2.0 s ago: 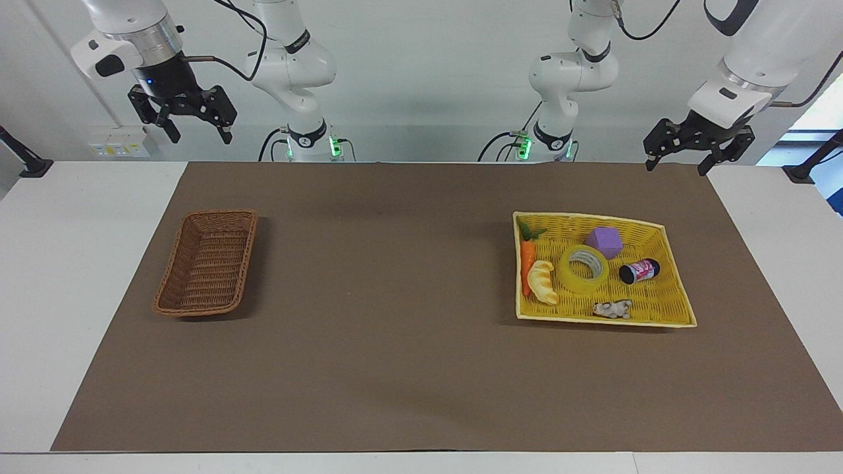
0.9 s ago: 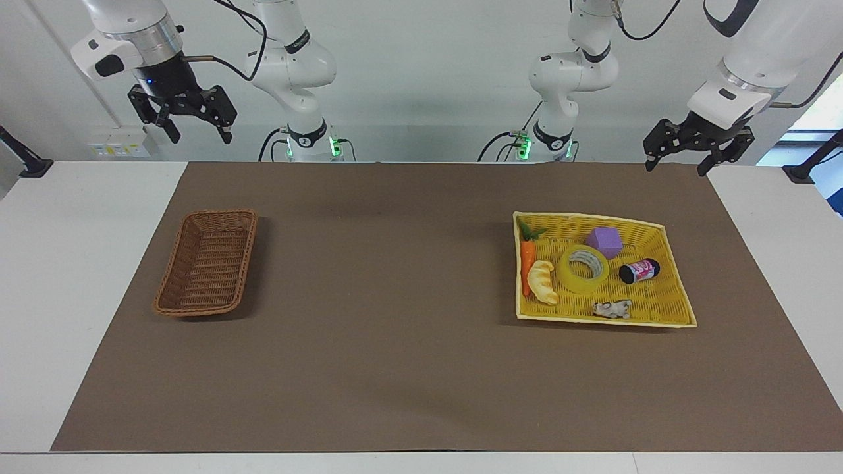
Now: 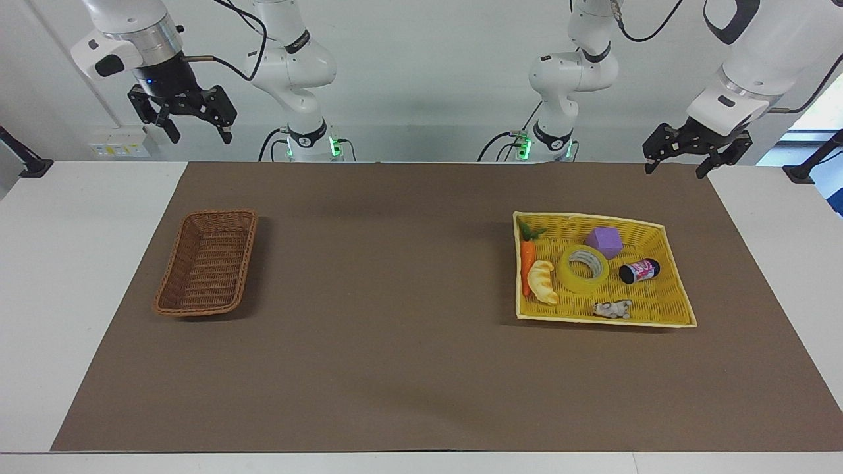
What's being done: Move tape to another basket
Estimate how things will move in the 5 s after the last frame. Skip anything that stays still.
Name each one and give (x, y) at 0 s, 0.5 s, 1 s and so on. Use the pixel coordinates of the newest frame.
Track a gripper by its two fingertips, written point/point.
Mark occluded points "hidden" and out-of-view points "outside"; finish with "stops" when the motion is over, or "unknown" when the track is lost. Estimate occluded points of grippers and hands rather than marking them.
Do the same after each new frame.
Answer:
yellow tape roll: (582, 269) (582, 269) (582, 269) (582, 269) (582, 269) (583, 268) (586, 266) (599, 259) (619, 238) (573, 228) (506, 215)
robot's left gripper: (651, 171)/(698, 174) (648, 188)/(694, 191) (633, 217)/(675, 220) (607, 245)/(646, 249) (591, 266)/(628, 274) (587, 269)/(619, 277) (596, 274)/(605, 276) (613, 268)/(622, 269) (640, 241)/(650, 241) (588, 232)/(597, 231) (522, 215)/(531, 213)
robot's right gripper: (179, 139)/(227, 140) (179, 139)/(227, 140) (179, 139)/(227, 140) (179, 139)/(227, 140) (179, 139)/(227, 140) (179, 139)/(227, 140) (179, 139)/(227, 140) (179, 139)/(227, 140) (185, 137)/(234, 138) (230, 156)/(276, 151) (286, 168)/(327, 156)

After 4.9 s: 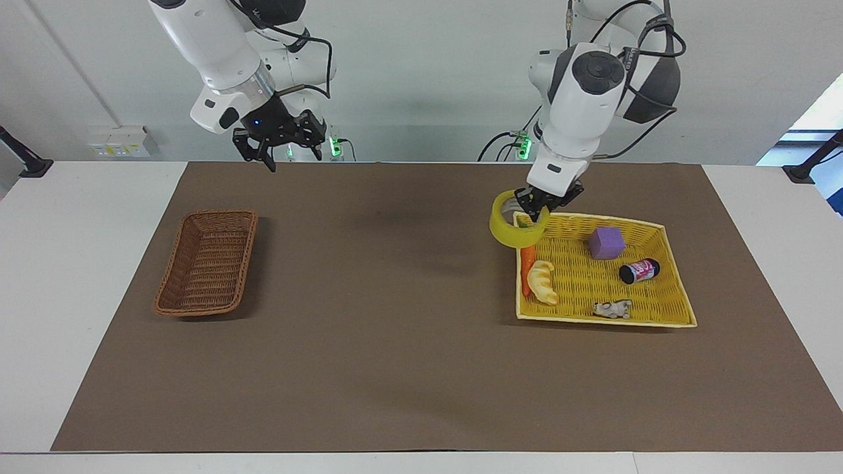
yellow tape roll: (518, 219) (465, 201) (433, 186) (422, 182) (412, 178) (405, 175) (398, 173) (392, 172) (386, 171) (343, 174) (284, 202)
robot's left gripper: (535, 220)/(545, 218) (479, 202)/(488, 200) (450, 187)/(459, 186) (437, 180)/(446, 178) (428, 179)/(437, 177) (420, 173)/(429, 172) (413, 171)/(422, 170) (403, 172)/(418, 170) (392, 163)/(429, 159) (451, 186)/(487, 179) (539, 216)/(574, 209)
robot's right gripper: (276, 168)/(318, 157) (319, 169)/(355, 153) (353, 176)/(384, 158) (381, 183)/(410, 165) (381, 183)/(408, 163) (372, 186)/(396, 161) (372, 185)/(395, 160) (384, 178)/(391, 171) (385, 177)/(385, 177) (346, 182)/(346, 182) (274, 199)/(274, 199)

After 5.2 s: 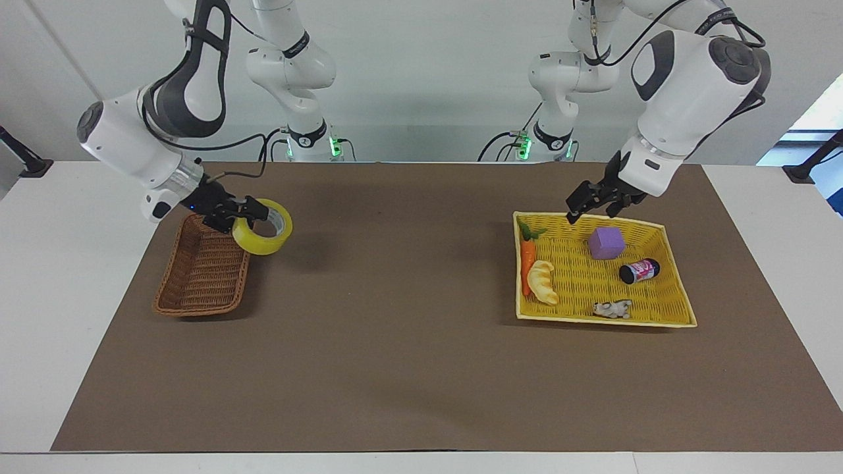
yellow tape roll: (262, 226) (230, 245) (207, 247) (209, 252) (209, 255) (205, 263) stops
robot's left gripper: (572, 221)/(609, 215) (609, 217)/(652, 218) (616, 214)/(660, 217) (622, 205)/(668, 208) (632, 184)/(680, 189) (656, 164)/(704, 167) stops
robot's right gripper: (257, 231)/(257, 231) (229, 246)/(229, 246) (205, 250)/(205, 250) (207, 255)/(207, 255) (198, 257)/(212, 254) (178, 261)/(206, 253) (177, 254)/(213, 246) (210, 228)/(252, 227) (209, 177)/(253, 179) (216, 141)/(263, 145) (195, 133)/(244, 134)

